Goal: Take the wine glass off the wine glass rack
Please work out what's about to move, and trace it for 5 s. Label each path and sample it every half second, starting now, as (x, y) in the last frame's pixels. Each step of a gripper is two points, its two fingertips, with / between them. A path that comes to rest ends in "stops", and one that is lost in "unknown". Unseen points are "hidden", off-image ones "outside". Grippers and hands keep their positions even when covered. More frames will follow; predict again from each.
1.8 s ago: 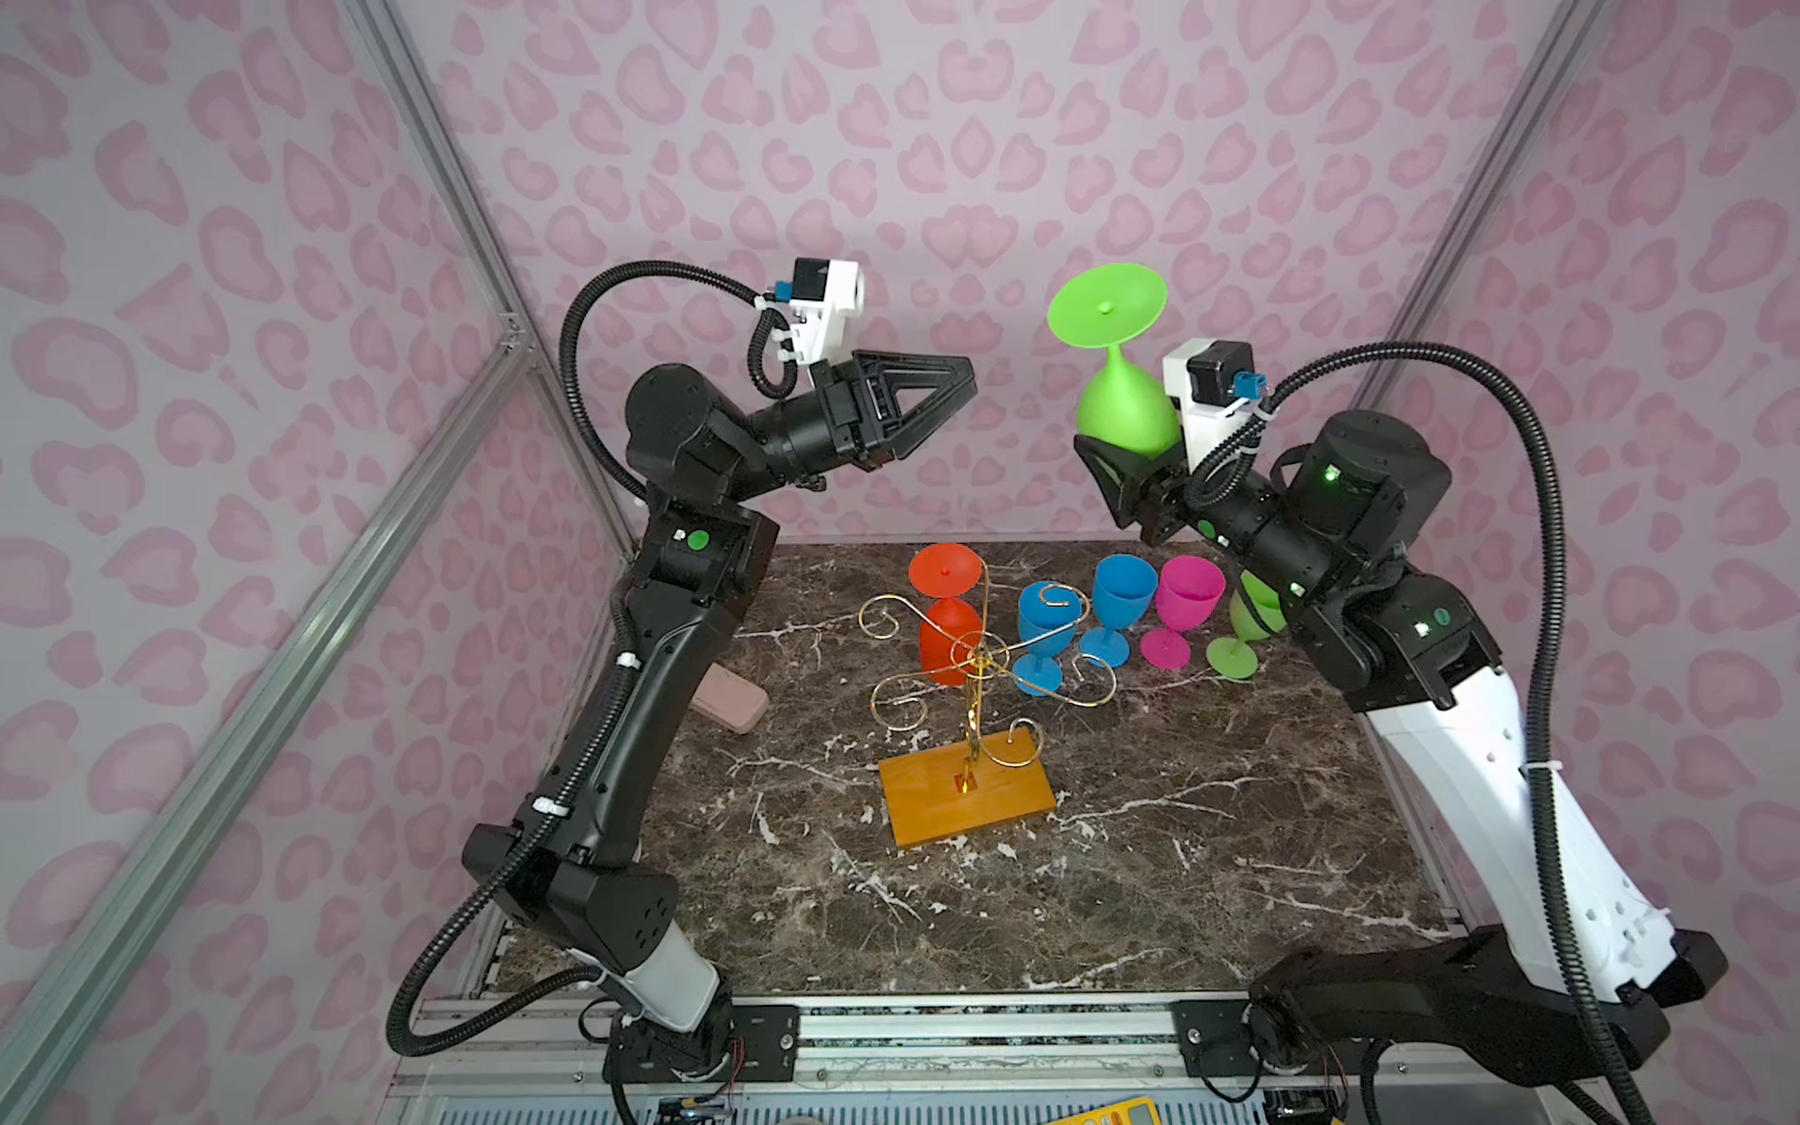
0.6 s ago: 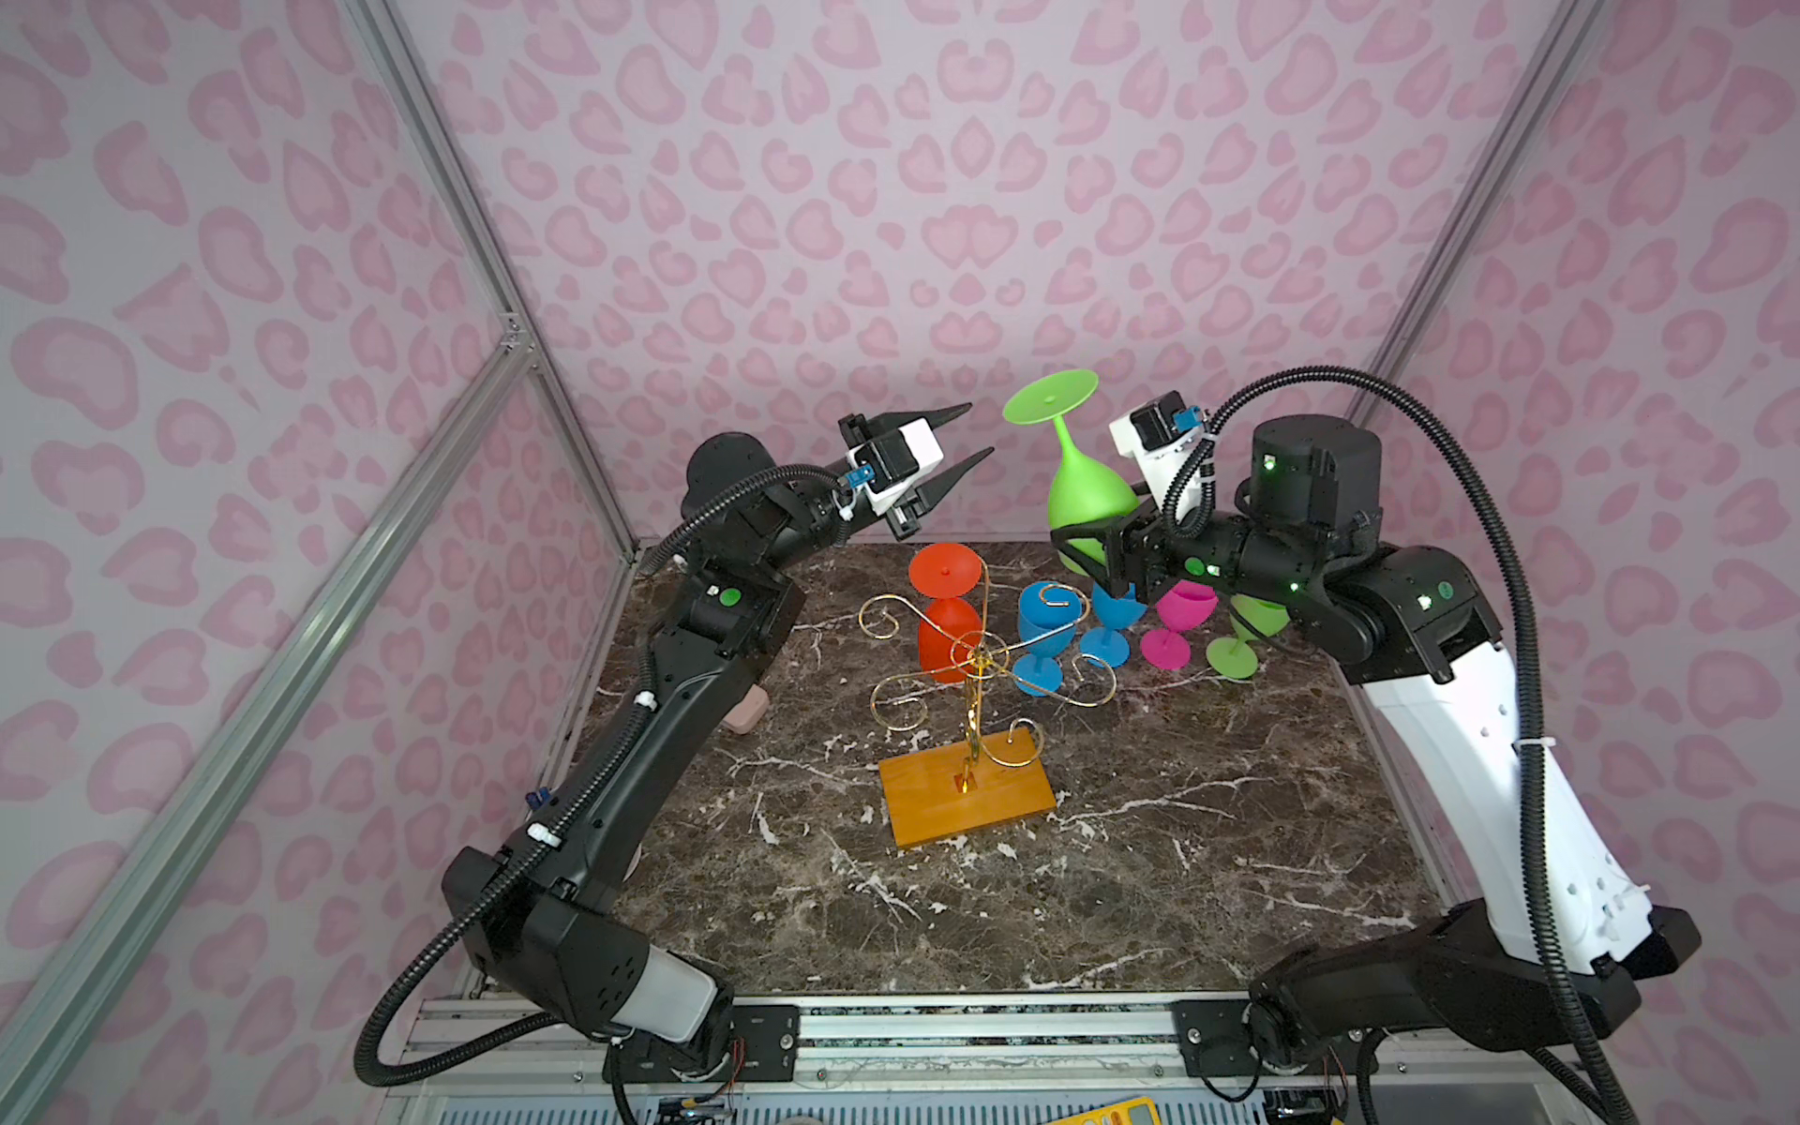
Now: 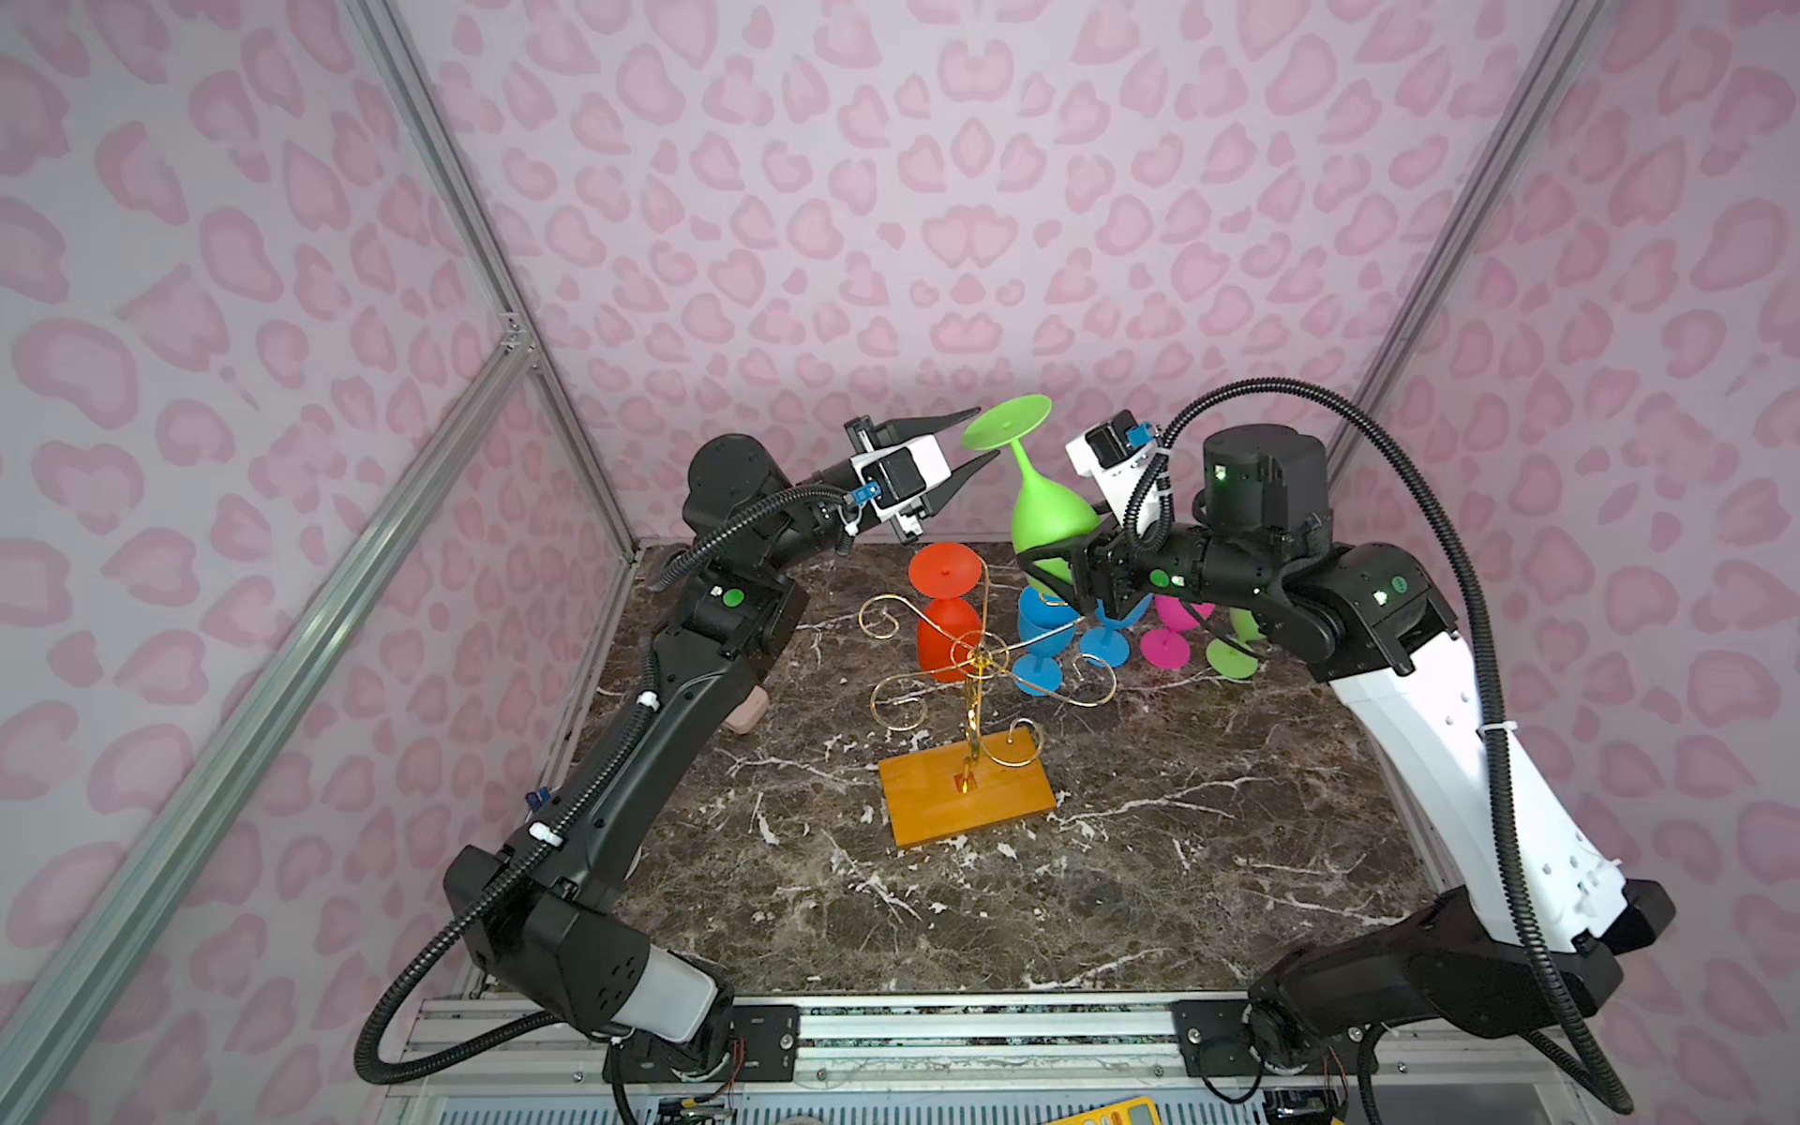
green wine glass: (1043, 501) (1035, 501) (1042, 469) (1025, 436) (1031, 452) (1057, 461) (1144, 480) (1216, 575) (1176, 669) (1138, 675) (1114, 668)
robot's left gripper: (980, 411)/(997, 451) (990, 433)/(991, 438) (956, 394)/(959, 398) (919, 382)/(922, 385) (929, 398)/(932, 401) (940, 408)/(944, 412) (874, 384)/(930, 425) (715, 451)/(803, 464) (696, 526)/(783, 536) (692, 534)/(779, 545) (688, 537)/(775, 547)
robot's right gripper: (1023, 557)/(1062, 525) (1015, 563)/(1053, 533) (1091, 550)/(1148, 502) (1140, 525)/(1176, 498) (1104, 482)/(1131, 463) (1103, 467)/(1106, 465) (1229, 458)/(1231, 457) (1268, 600)/(1271, 600) (1223, 681)/(1225, 681) (1173, 664)/(1176, 664) (1148, 656)/(1154, 654)

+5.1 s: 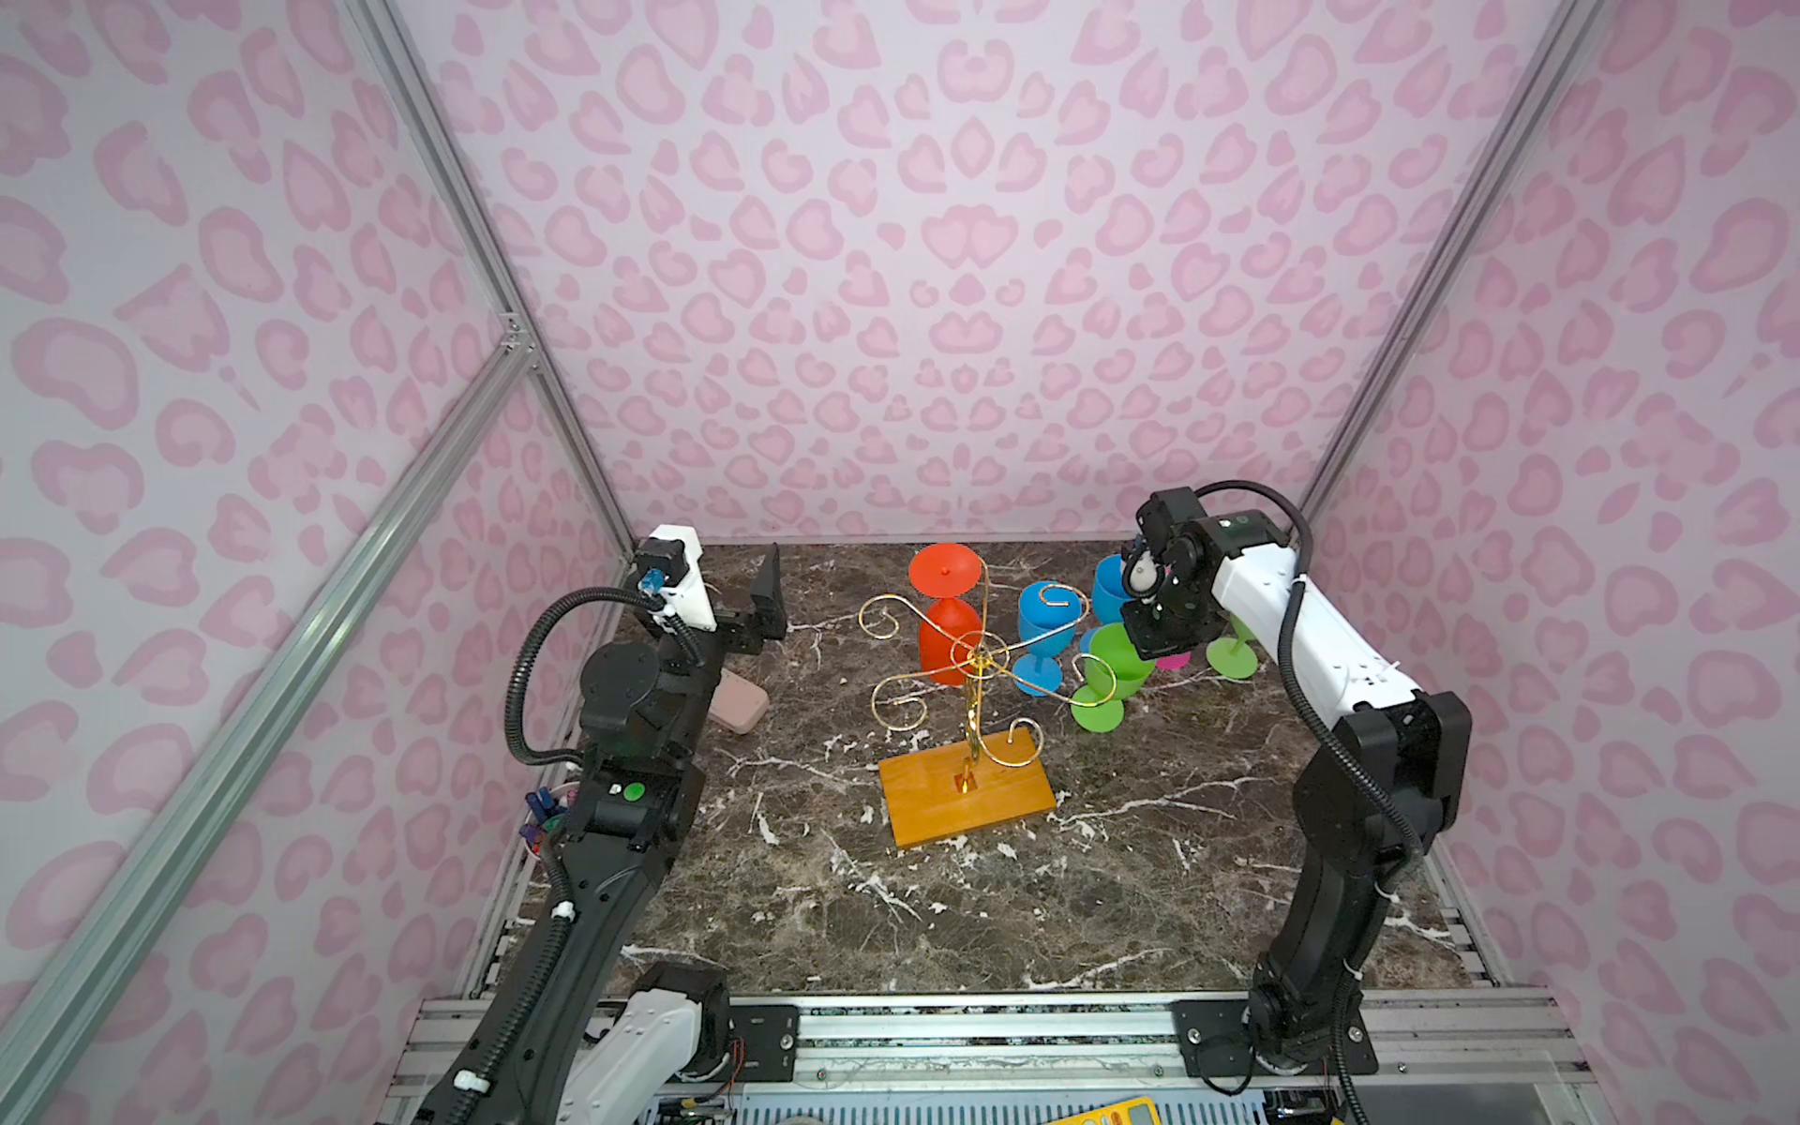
red-orange wine glass: (948, 613) (948, 613) (948, 613) (948, 613) (948, 613) (948, 613) (948, 613) (939, 598) (939, 593) (946, 581) (962, 577)
robot's left gripper: (687, 538)/(774, 547) (683, 521)/(762, 520) (798, 494)/(822, 489) (877, 522)/(900, 515) (918, 540)/(940, 536) (923, 551)/(943, 549) (927, 556)/(941, 555) (935, 555)/(939, 554) (941, 549)/(942, 549) (944, 533)/(945, 532) (955, 524)/(956, 523)
robot's right gripper: (1147, 653)/(1155, 651) (1159, 596)/(1183, 594) (1145, 550)/(1188, 549) (1141, 550)/(1187, 547) (1144, 560)/(1192, 556) stops

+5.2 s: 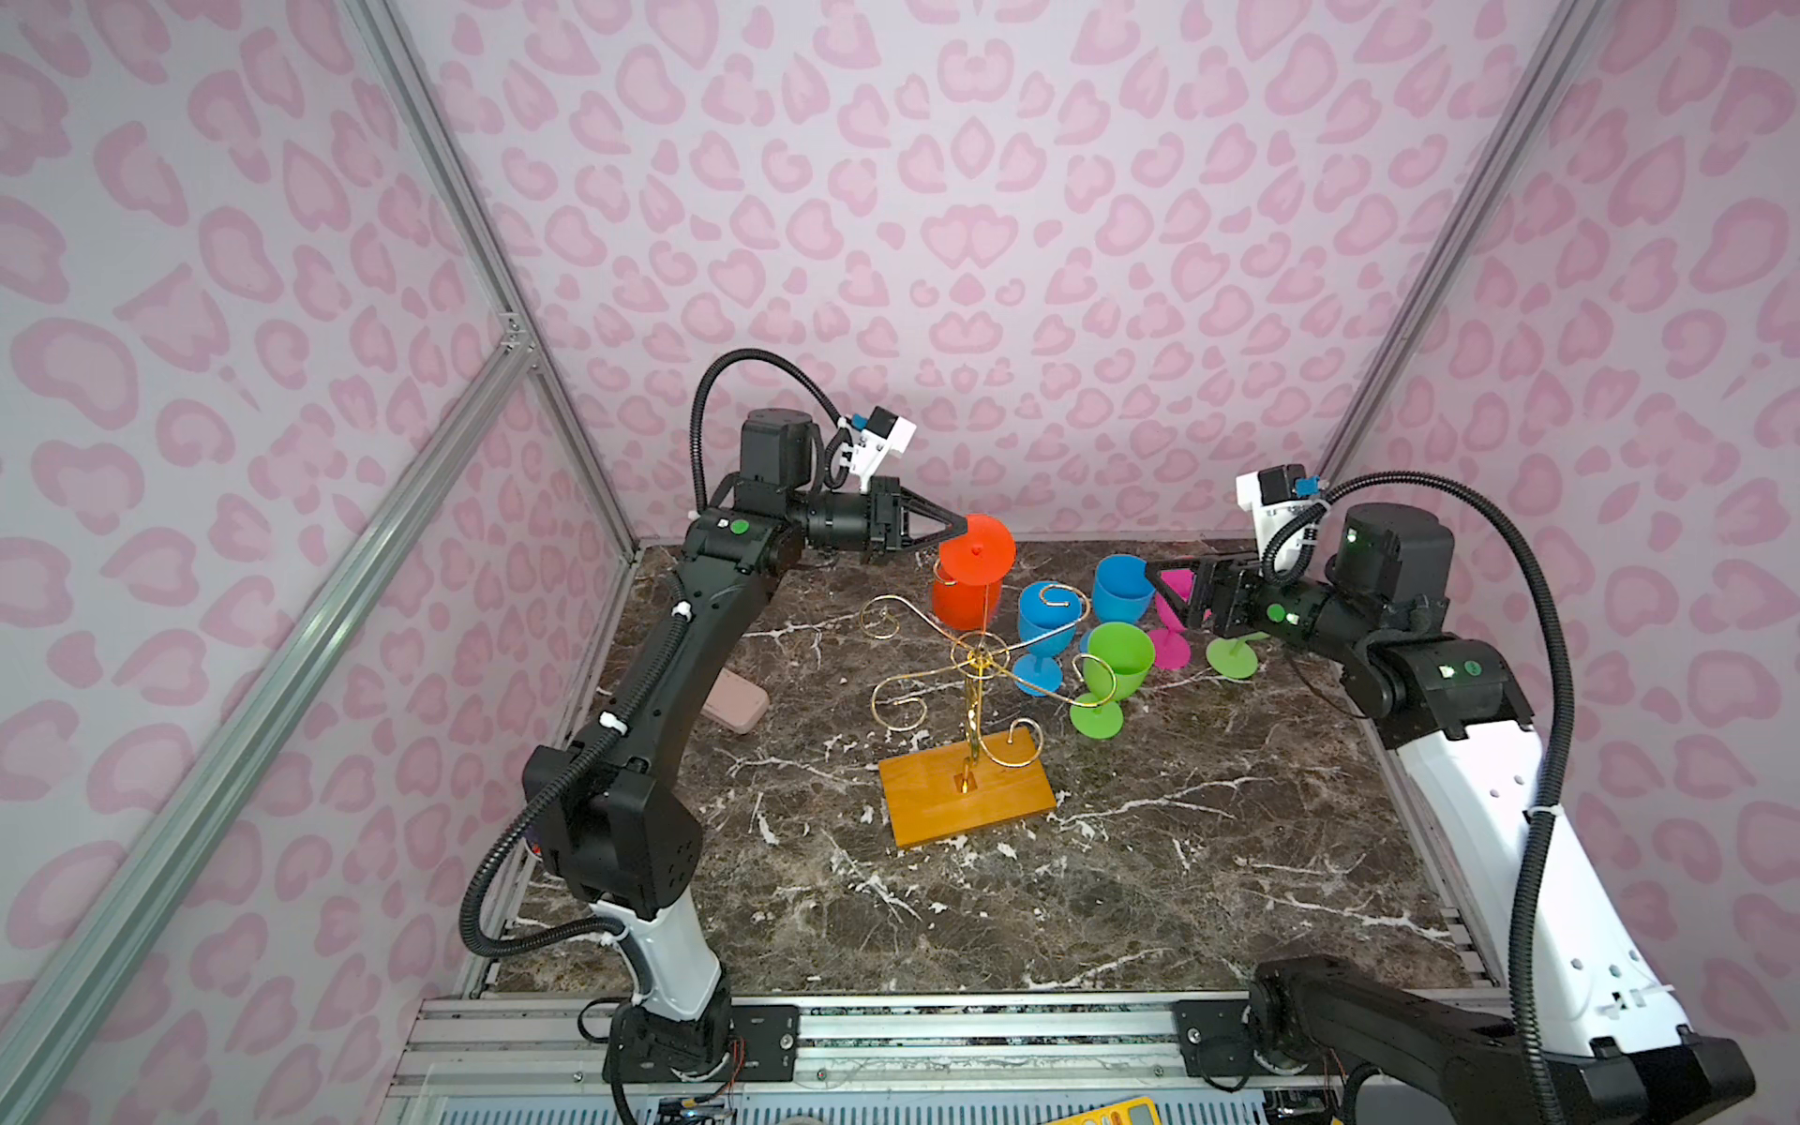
red-orange wine glass: (970, 577) (967, 588) (942, 585) (948, 591) (939, 599) (922, 599) (897, 576) (857, 498) (850, 403) (949, 387) (1006, 408)
robot's left gripper: (963, 526)/(964, 525) (960, 544)/(961, 543) (935, 540)/(935, 539) (940, 546)/(941, 545) (932, 553)/(933, 552) (910, 550)/(911, 549) (887, 535)/(887, 534) (836, 453)/(836, 452) (813, 355)/(813, 353) (897, 327)/(896, 326) (956, 352)/(955, 350)
robot's right gripper: (1149, 567)/(1199, 561) (1149, 569)/(1199, 562) (1151, 569)/(1202, 562) (1151, 569)/(1202, 562) (1150, 572)/(1200, 565) (1153, 571)/(1205, 564) (1157, 574)/(1210, 567) (1161, 571)/(1215, 564) (1144, 517)/(1201, 496) (1062, 500)/(1132, 431) (1021, 467)/(1099, 388)

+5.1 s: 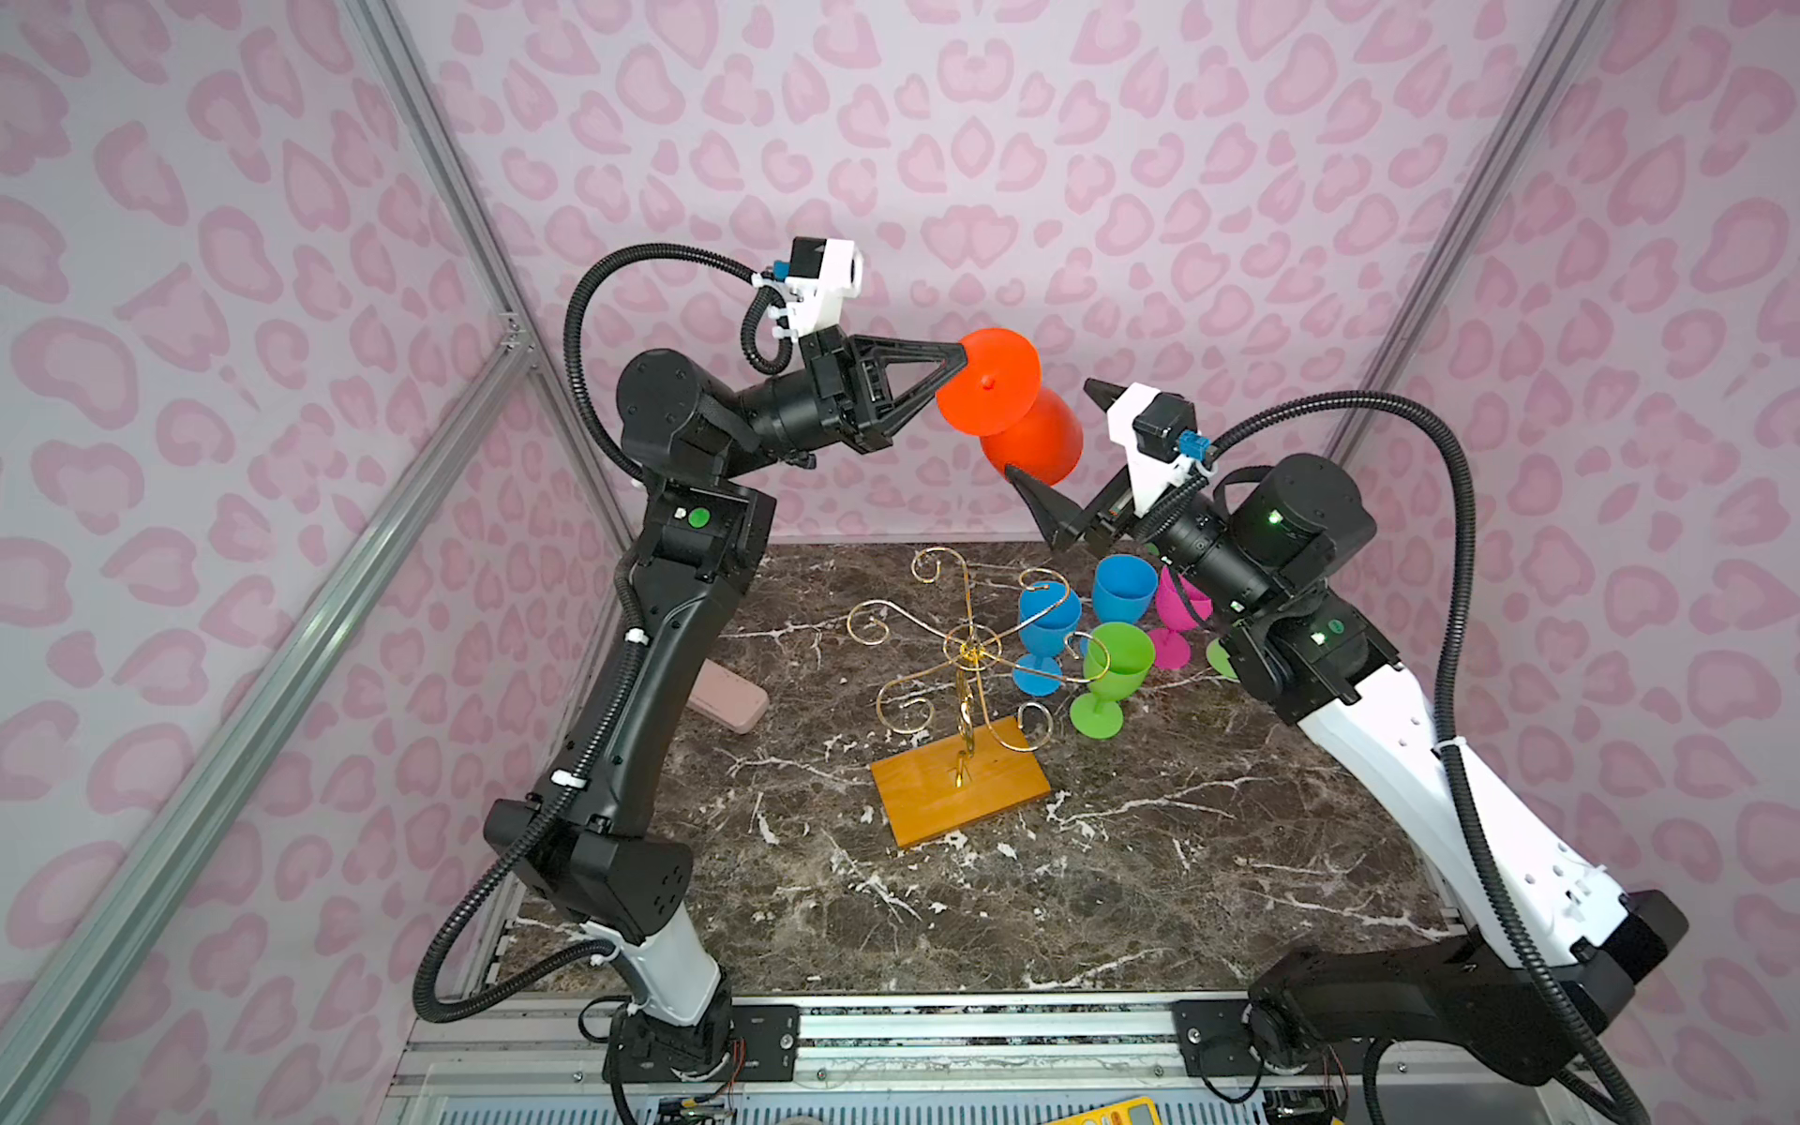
red-orange wine glass: (1015, 413) (1024, 422) (1029, 416) (1089, 416) (1109, 440) (1072, 483) (1040, 503) (1028, 510) (1016, 469) (1005, 447) (1007, 450)
robot's left gripper: (962, 356)/(961, 354) (973, 362)/(972, 360) (976, 362)/(974, 357) (973, 358)/(965, 345) (931, 378)/(963, 413) (960, 402)/(985, 453) (976, 423)/(993, 467) (983, 442)/(984, 446) (943, 392)/(946, 396) (914, 380)/(918, 383) (915, 384)/(918, 387)
robot's right gripper: (1009, 466)/(1085, 387) (988, 456)/(1059, 386) (1000, 456)/(1054, 401) (1061, 434)/(1123, 392) (1079, 512)/(1134, 477) (1046, 540)/(1094, 506) (1013, 563)/(1056, 527) (997, 575)/(1042, 540) (1076, 559)/(1138, 508) (1131, 513)/(1160, 494) (1068, 475)/(1087, 462)

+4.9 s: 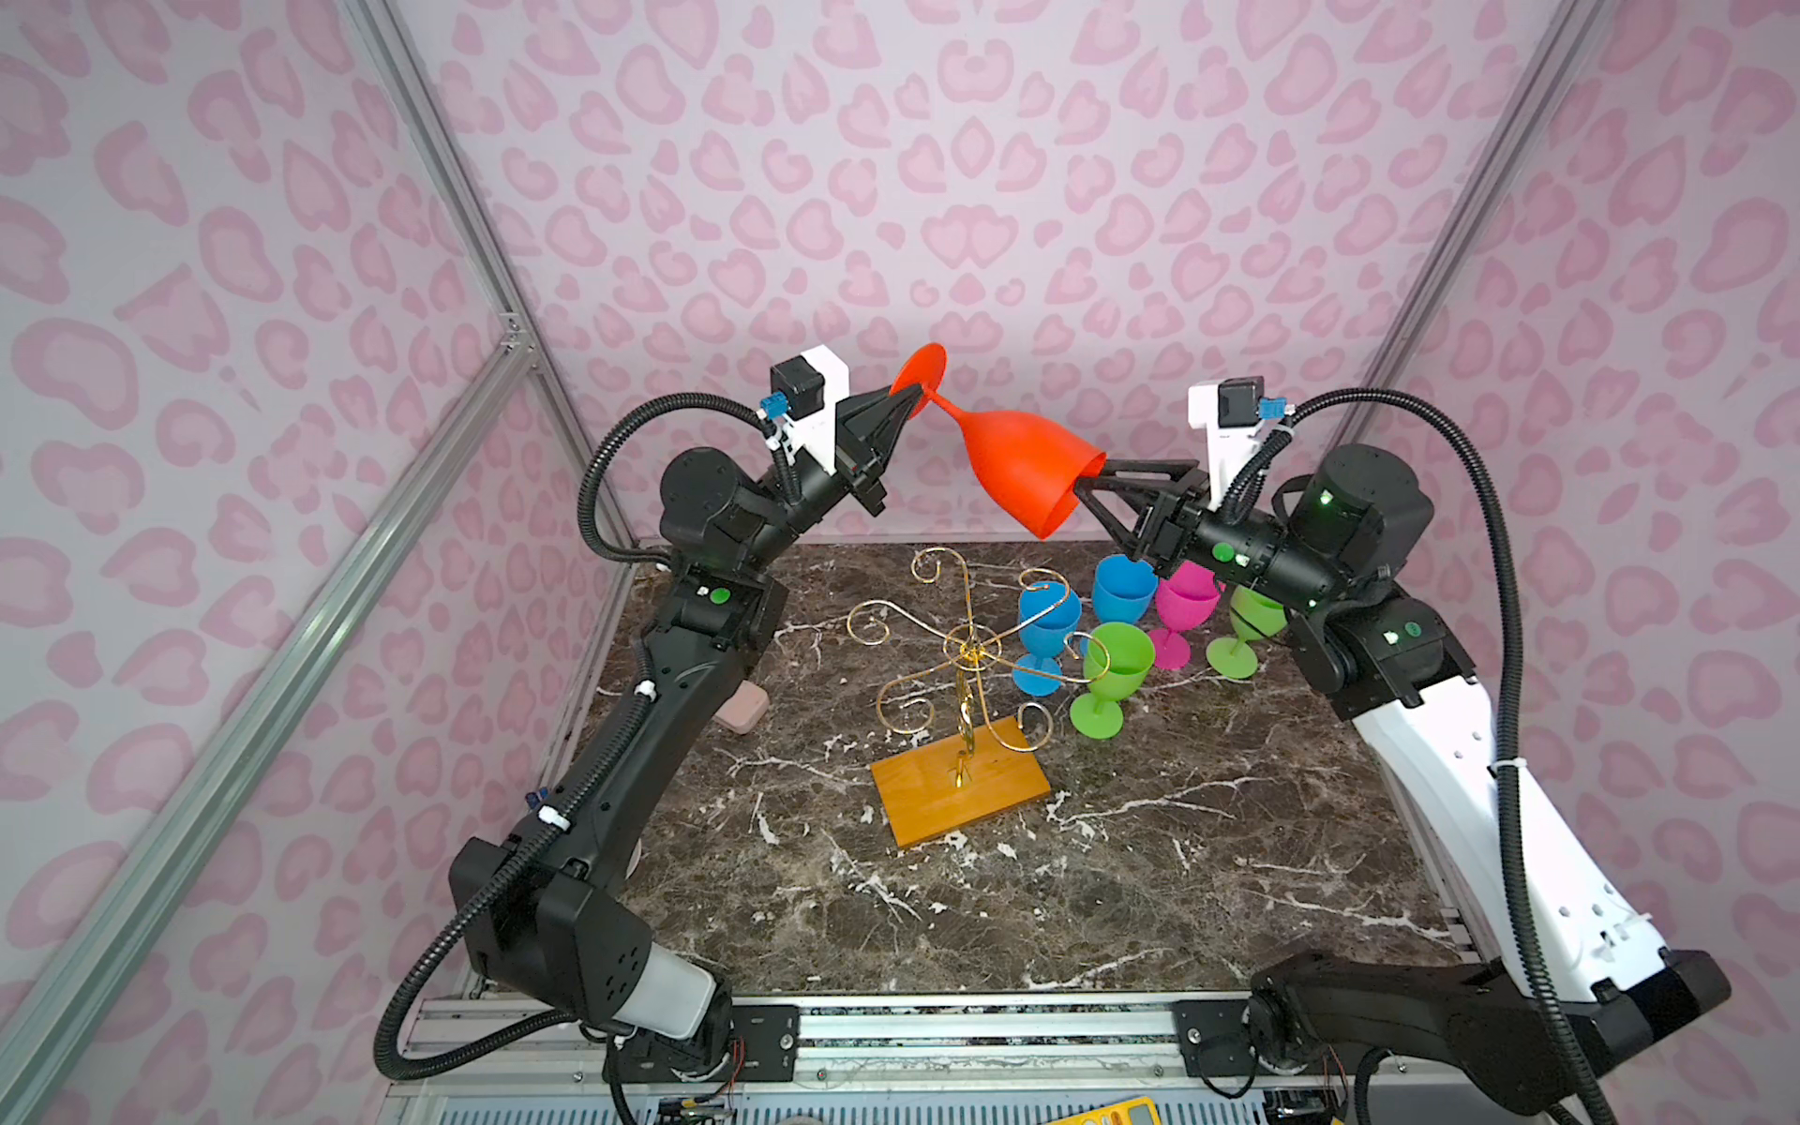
red-orange wine glass: (1007, 450) (1010, 450) (1184, 442) (1260, 605) (1255, 662) (1219, 669) (1184, 672) stops
robot's left gripper: (915, 384)/(918, 387) (915, 388)/(918, 391) (856, 367)/(931, 424) (753, 401)/(848, 439) (716, 435)/(816, 466) (684, 465)/(786, 490) (675, 483)/(777, 505) (668, 494)/(768, 512) (666, 537)/(761, 548) (700, 651)/(780, 656) (694, 712)/(770, 709)
robot's right gripper: (1078, 483)/(1100, 468) (1050, 461)/(1053, 460) (1234, 457)/(1236, 457) (1311, 616)/(1314, 617) (1300, 669)/(1303, 669) (1247, 672)/(1250, 672) (1221, 667)/(1224, 667) (1205, 651)/(1223, 649) (1228, 620)/(1292, 624) (1230, 672)/(1310, 689) (1198, 689)/(1275, 693)

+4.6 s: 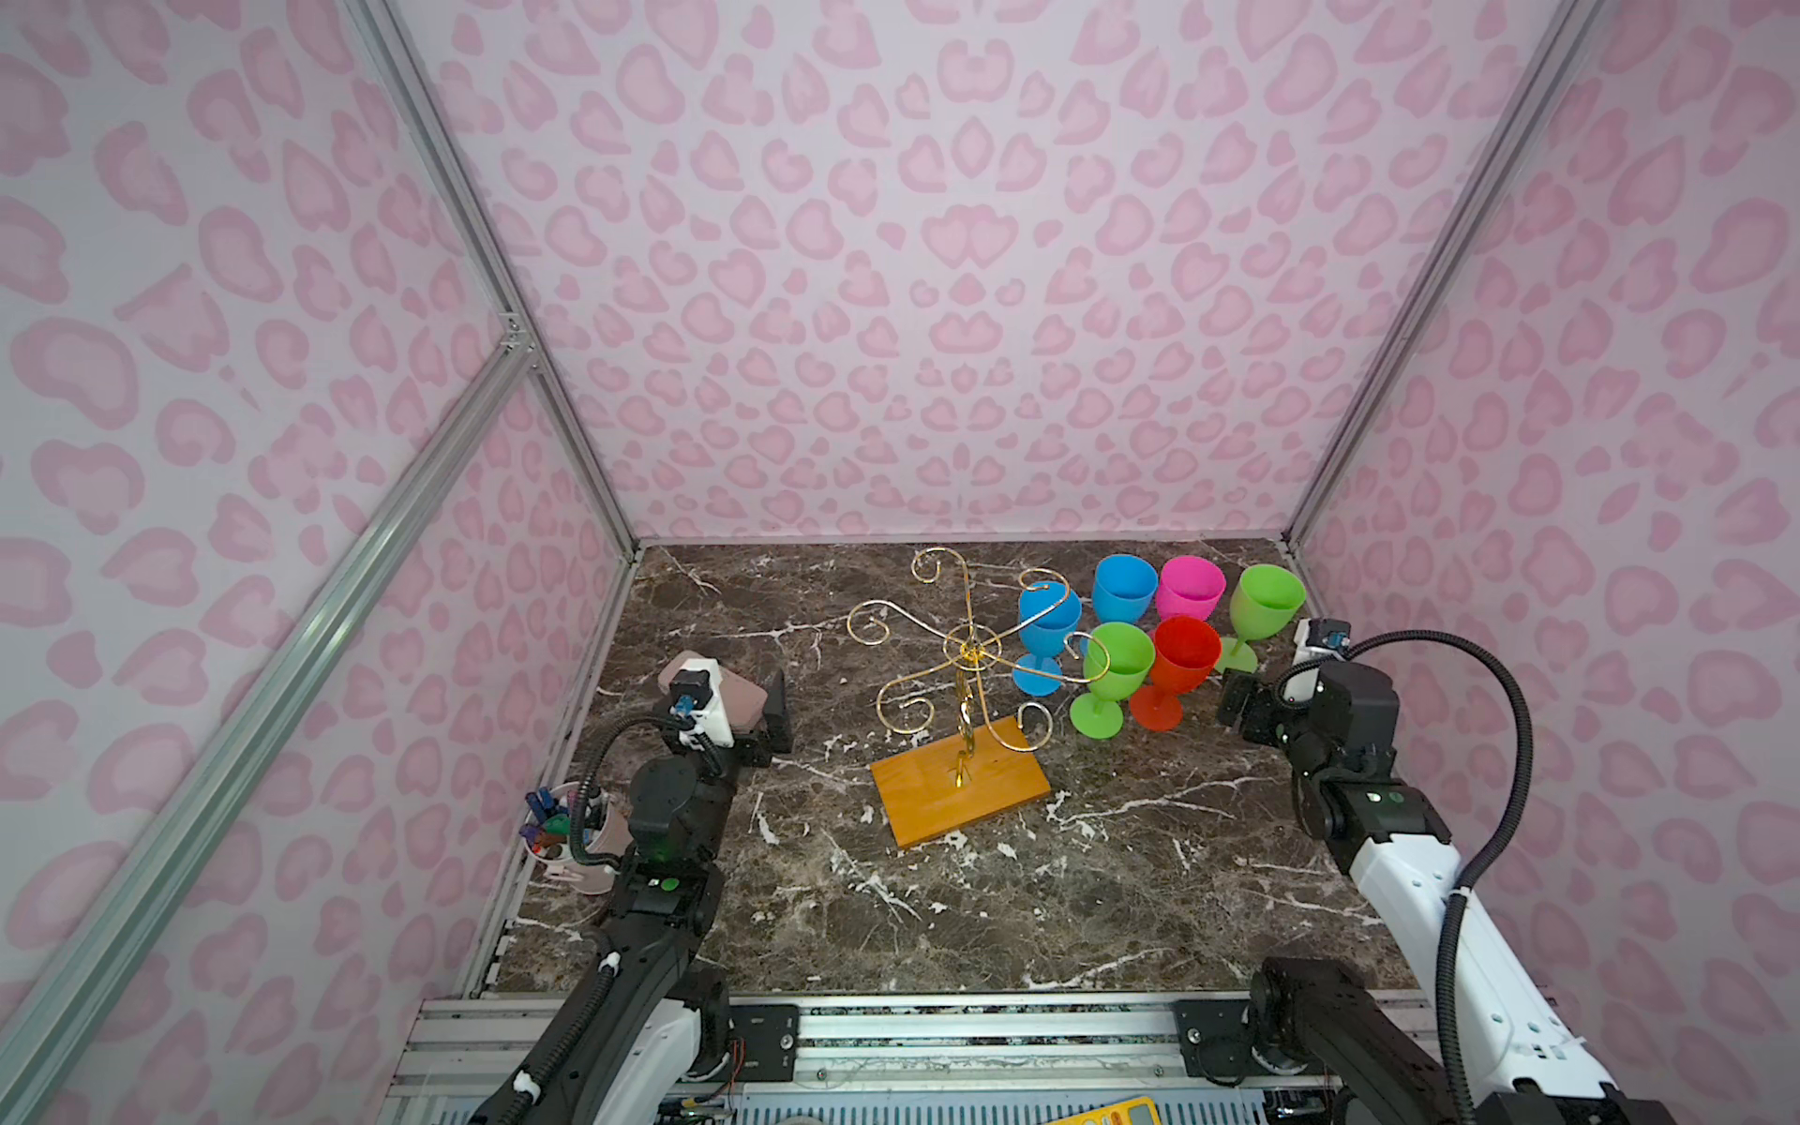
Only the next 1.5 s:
robot's left gripper: (701, 670)/(779, 673) (693, 715)/(769, 712) (690, 723)/(764, 717) (705, 705)/(775, 707)
robot's right gripper: (1228, 673)/(1307, 689) (1186, 690)/(1263, 689) (1167, 697)/(1241, 687) (1170, 696)/(1242, 687)

